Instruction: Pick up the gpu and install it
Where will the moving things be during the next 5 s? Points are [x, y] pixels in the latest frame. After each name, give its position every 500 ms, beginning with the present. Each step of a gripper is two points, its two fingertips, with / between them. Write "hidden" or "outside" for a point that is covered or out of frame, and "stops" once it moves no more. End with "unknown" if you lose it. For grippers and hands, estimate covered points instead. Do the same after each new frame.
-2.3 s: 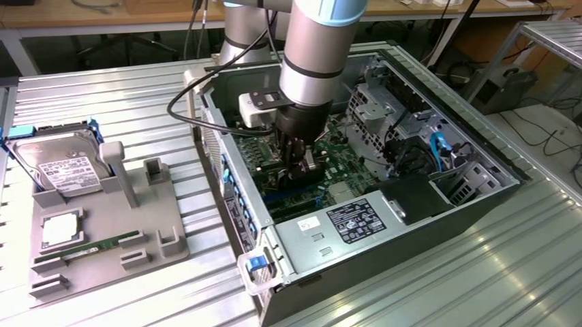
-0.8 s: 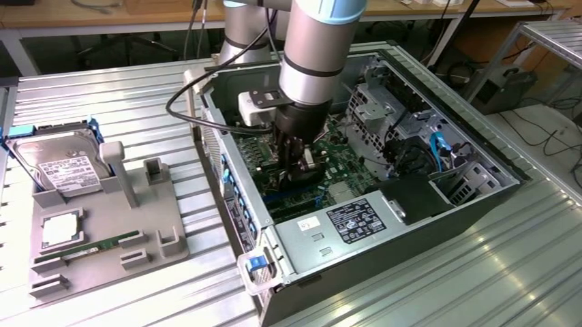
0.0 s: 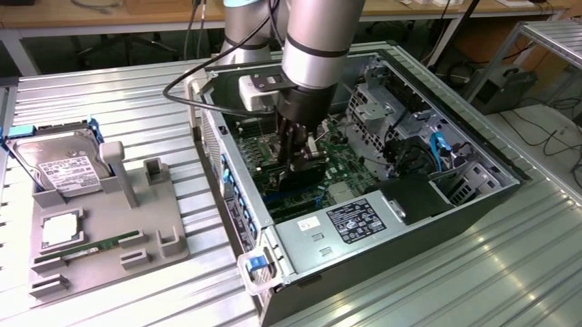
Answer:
gripper: [285, 162]/[291, 175] [288, 159]/[291, 166] [289, 162]/[289, 163] [289, 163]/[289, 163] [289, 163]/[289, 163] [289, 163]/[289, 163] [287, 163]/[288, 163] [287, 163]/[287, 163] [286, 166]/[286, 166] stops

